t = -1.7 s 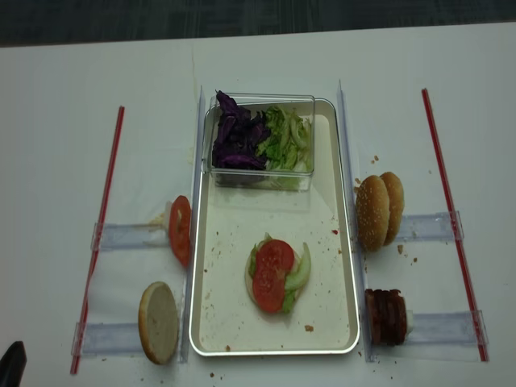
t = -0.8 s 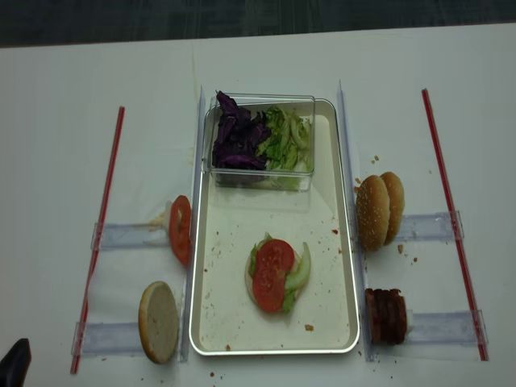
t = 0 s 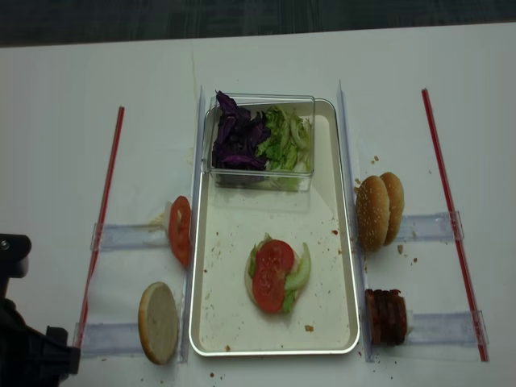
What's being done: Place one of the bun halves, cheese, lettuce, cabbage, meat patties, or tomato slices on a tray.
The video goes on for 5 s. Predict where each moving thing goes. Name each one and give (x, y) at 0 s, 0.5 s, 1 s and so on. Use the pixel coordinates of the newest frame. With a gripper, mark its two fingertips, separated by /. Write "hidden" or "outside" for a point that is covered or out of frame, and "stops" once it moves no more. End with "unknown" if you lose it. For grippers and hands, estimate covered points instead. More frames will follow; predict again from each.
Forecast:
black robot gripper: (39, 367)/(66, 355) (34, 335)/(72, 328) (28, 302)/(79, 301) (30, 266)/(88, 269) (58, 216)/(111, 218) (86, 165)/(133, 166) (123, 123)/(166, 124) (209, 128)/(248, 132) (222, 133)/(258, 137) (226, 156)/(250, 159) (231, 159)/(243, 161)

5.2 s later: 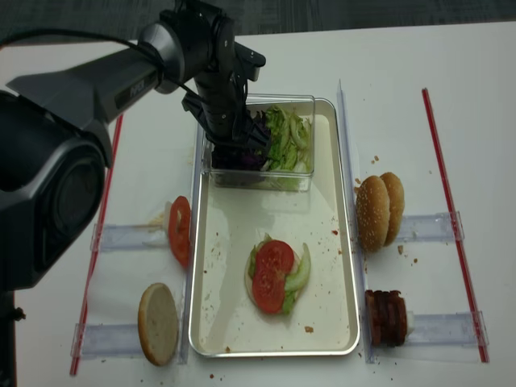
purple cabbage piece: (242, 158) (236, 129) (231, 99) (223, 113) (216, 106) (188, 177) (182, 216) hidden hidden hidden hidden
black robot gripper: (234, 159)/(241, 160) (229, 128)/(236, 128) (224, 97)/(231, 96) (216, 114)/(222, 113) (210, 109)/(217, 107) (183, 179)/(191, 176) (178, 217)/(185, 214) (225, 245)/(232, 241) (256, 263)/(263, 259) (264, 269)/(270, 265) (263, 273)/(276, 266)

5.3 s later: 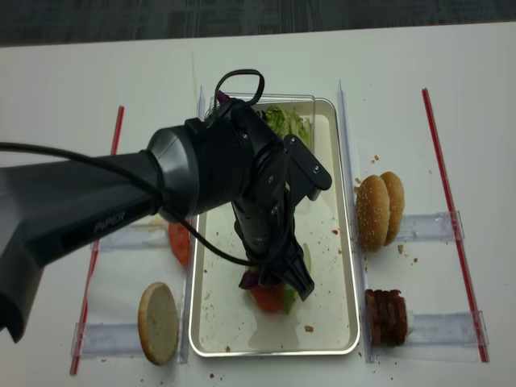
black robot gripper: (261, 277)/(284, 264) (263, 277)/(300, 262) (276, 252)/(310, 218) (235, 203)/(263, 165) (133, 122)/(160, 100) (49, 120)/(98, 126) (33, 198)/(94, 198) (19, 321)/(75, 318) (14, 380)/(67, 363) (21, 377)/(63, 357) (30, 364)/(55, 353)

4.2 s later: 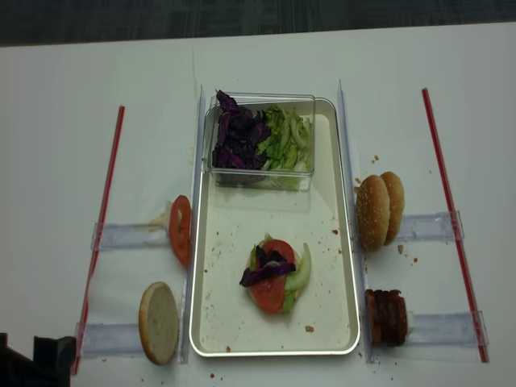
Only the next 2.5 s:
black robot gripper: (16, 385)/(68, 360) (25, 372)/(60, 355) (33, 358)/(52, 351) (40, 347)/(45, 347) stops

